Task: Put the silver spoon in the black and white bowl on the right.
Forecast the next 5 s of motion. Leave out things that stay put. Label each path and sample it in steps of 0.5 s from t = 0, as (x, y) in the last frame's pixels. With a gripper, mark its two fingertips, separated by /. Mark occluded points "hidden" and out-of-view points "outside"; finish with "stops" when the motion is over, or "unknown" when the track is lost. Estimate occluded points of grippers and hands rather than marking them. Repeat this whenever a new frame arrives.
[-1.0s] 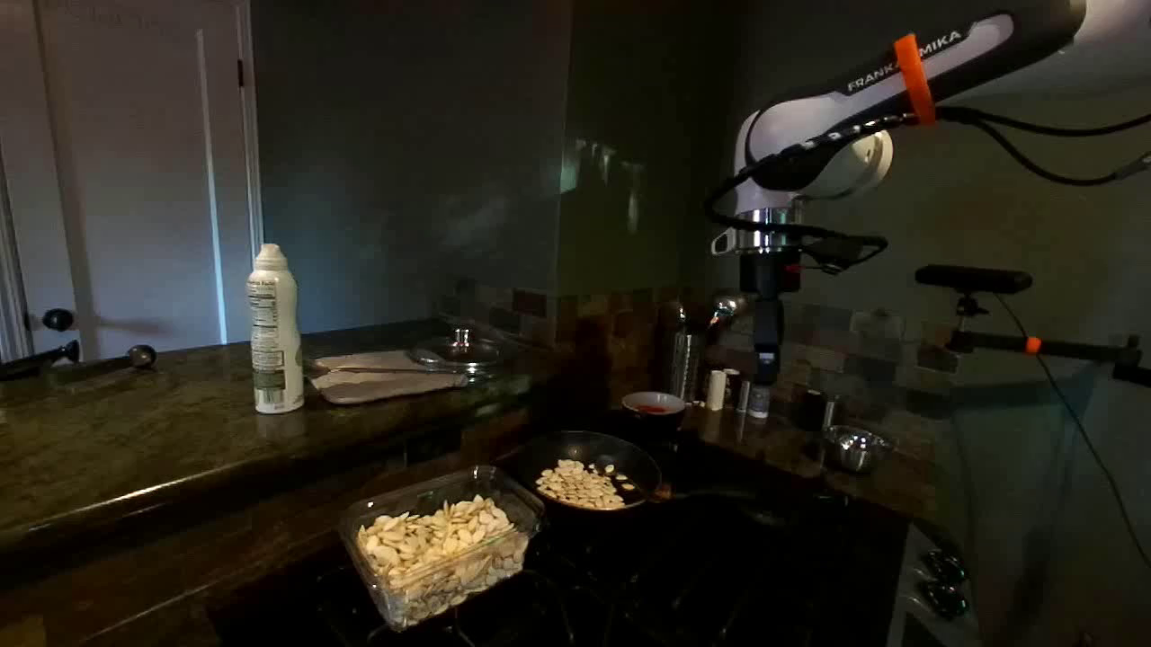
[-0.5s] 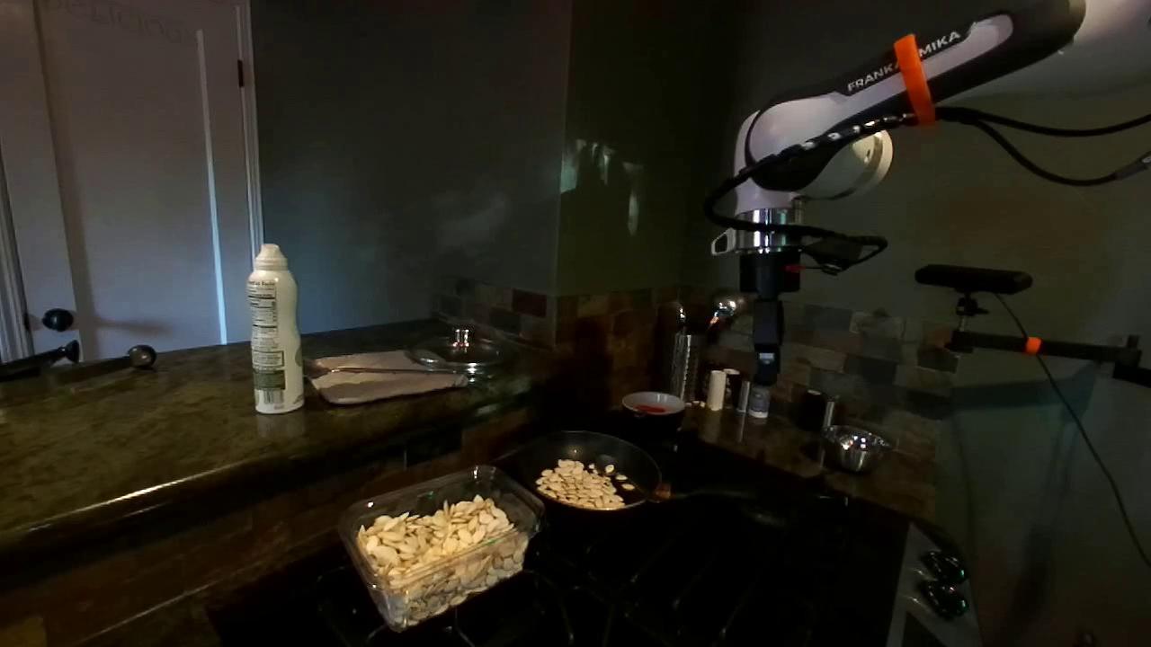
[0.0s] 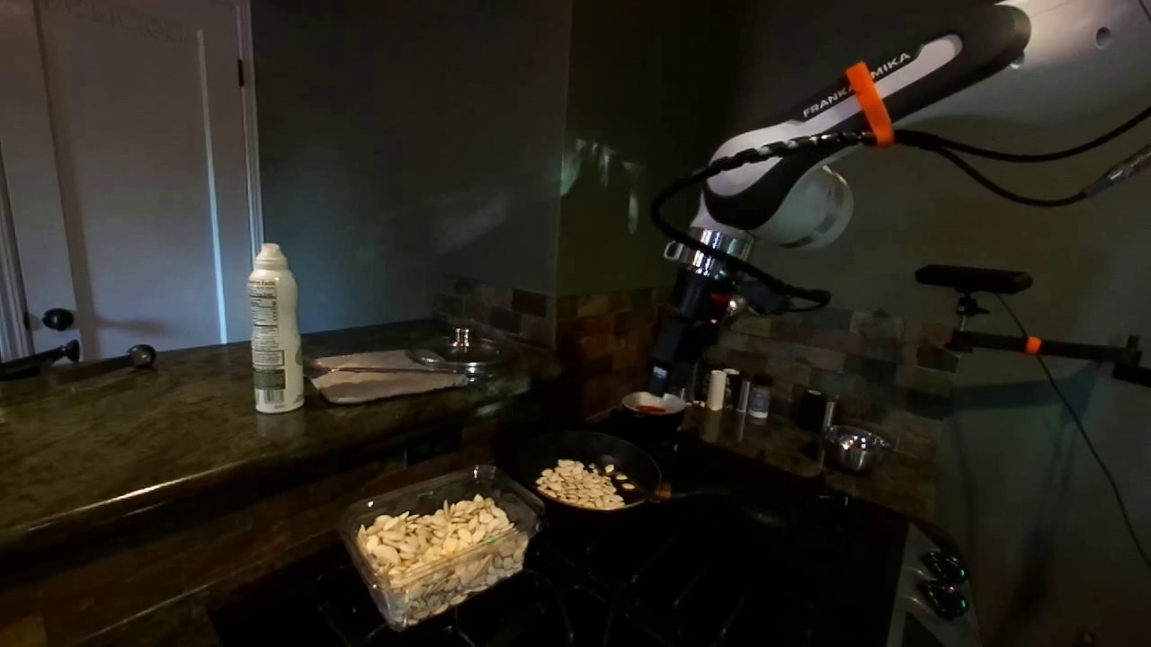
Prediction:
silver spoon: (637, 516) (637, 516) (637, 516) (637, 516) (637, 516) (636, 512) (626, 485) (607, 438) (610, 412) (624, 402) (637, 380)
gripper: (677, 388)/(658, 397) (669, 416)/(648, 426) (651, 453)/(625, 463) (628, 465)/(598, 478) (632, 471)/(607, 484) (627, 477)/(621, 481) (630, 468)/(628, 470) (597, 439)/(595, 440) (601, 420)/(600, 419) (631, 422)/(631, 420) (637, 371)/(637, 371)

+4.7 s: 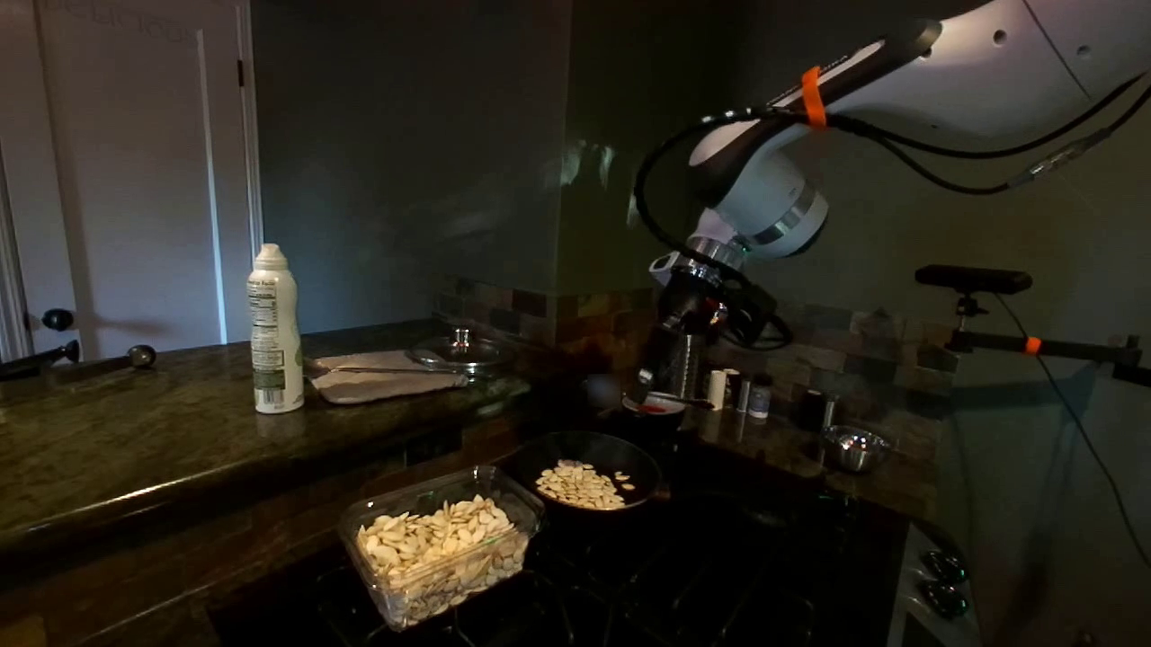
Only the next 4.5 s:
silver spoon: (631, 399) (642, 364) (667, 342) (699, 355) (701, 369) (681, 384) (674, 394) stops
gripper: (637, 405)/(637, 404) (636, 352)/(636, 353) (662, 351)/(661, 352) (707, 359)/(707, 361) (703, 377)/(702, 378) (673, 388)/(673, 389) (669, 391)/(669, 392) (669, 397)/(669, 401) (671, 376)/(670, 394) (679, 384)/(691, 397)

